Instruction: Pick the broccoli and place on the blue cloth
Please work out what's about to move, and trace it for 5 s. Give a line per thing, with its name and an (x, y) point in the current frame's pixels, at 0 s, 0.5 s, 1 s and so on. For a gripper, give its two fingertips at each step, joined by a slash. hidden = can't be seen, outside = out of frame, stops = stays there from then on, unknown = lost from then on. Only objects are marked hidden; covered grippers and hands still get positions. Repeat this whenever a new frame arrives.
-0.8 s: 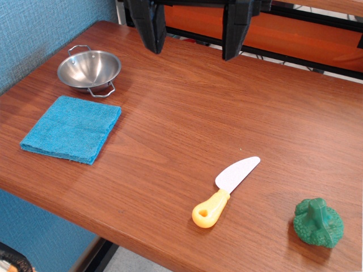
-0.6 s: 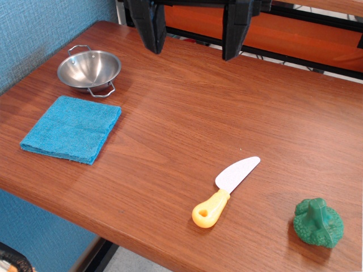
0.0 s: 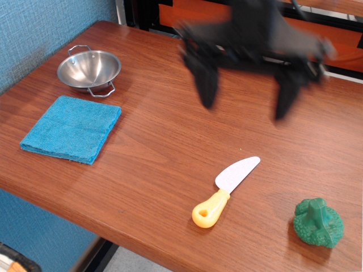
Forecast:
green toy broccoli: (318, 223) (318, 223) (318, 223) (318, 225) (324, 222) (273, 165) (199, 118) (108, 106) (75, 113) (66, 118) (64, 118)
black robot gripper: (208, 108)/(278, 120) (263, 178)/(324, 198) (298, 206)/(356, 228) (299, 223)/(344, 241) (308, 227)/(336, 236) (258, 172)/(285, 177) (186, 125)/(212, 126) (97, 112)/(121, 109) (67, 118)/(89, 115) (56, 125)/(80, 121) (33, 96)/(73, 93)

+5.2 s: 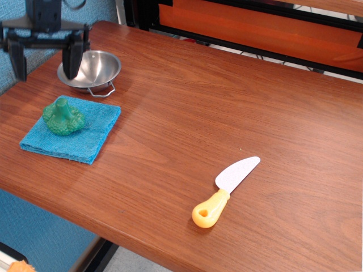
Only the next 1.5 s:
black robot gripper: (22, 81)/(70, 79) (107, 65)/(158, 66) (179, 78)/(228, 82) (235, 95)/(281, 101)

